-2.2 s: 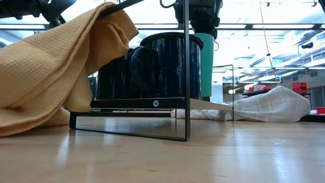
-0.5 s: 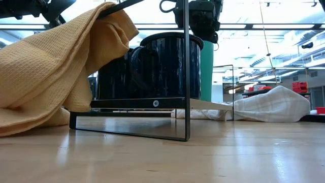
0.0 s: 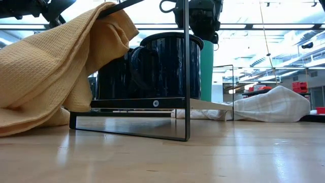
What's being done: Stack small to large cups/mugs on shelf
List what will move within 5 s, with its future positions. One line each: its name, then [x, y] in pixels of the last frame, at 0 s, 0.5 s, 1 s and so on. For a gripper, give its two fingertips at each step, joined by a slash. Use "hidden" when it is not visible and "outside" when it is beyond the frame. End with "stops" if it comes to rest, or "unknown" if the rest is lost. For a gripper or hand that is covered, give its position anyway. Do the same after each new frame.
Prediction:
translucent blue tumbler: hidden hidden hidden hidden hidden hidden hidden hidden [308, 52] [290, 51] [259, 51]
right gripper: [198, 57]/[202, 55] [197, 51]/[203, 48] [192, 23]/[197, 17] outside outside outside [324, 33]/[324, 28] [324, 34]/[324, 31] [310, 29]/[313, 28] [285, 31]/[290, 30] [259, 39]/[263, 38]

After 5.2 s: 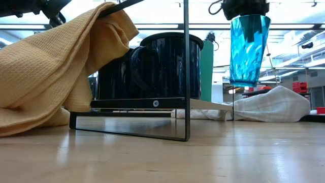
translucent blue tumbler: [247, 50] [235, 56] [223, 60] [218, 67] [216, 71] [214, 72] stops
right gripper: [249, 43]/[253, 42] [240, 48]/[243, 47] [231, 51]/[235, 51] [228, 58]/[232, 57] [225, 62]/[229, 61] [224, 62]/[227, 62] stops

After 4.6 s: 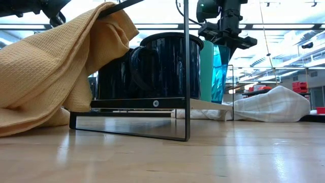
left gripper: [72, 0]/[74, 0] [72, 0]/[74, 0] [72, 0]/[74, 0] [72, 0]/[74, 0] [72, 0]/[74, 0] [72, 0]/[74, 0] [71, 0]/[73, 0] [70, 0]/[73, 0] [75, 2]/[79, 4] [80, 13]/[87, 18] [77, 26]/[87, 26]
right gripper: [223, 65]/[226, 64] [223, 65]/[226, 64] [221, 64]/[225, 64] [218, 64]/[224, 64] [215, 54]/[224, 56] [216, 42]/[223, 45] outside outside outside outside outside

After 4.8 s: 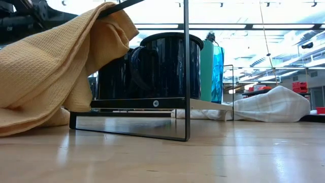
left gripper: [81, 20]/[90, 21] [73, 34]/[83, 33] [68, 40]/[75, 39] [66, 41]/[72, 41] [67, 43]/[72, 42] [67, 44]/[72, 44] stops
right gripper: outside outside outside outside [228, 0]/[237, 0] [245, 2]/[252, 0] [253, 14]/[259, 4] [255, 21]/[261, 13] [251, 41]/[254, 37] [248, 48]/[249, 47] [248, 50]/[248, 48]

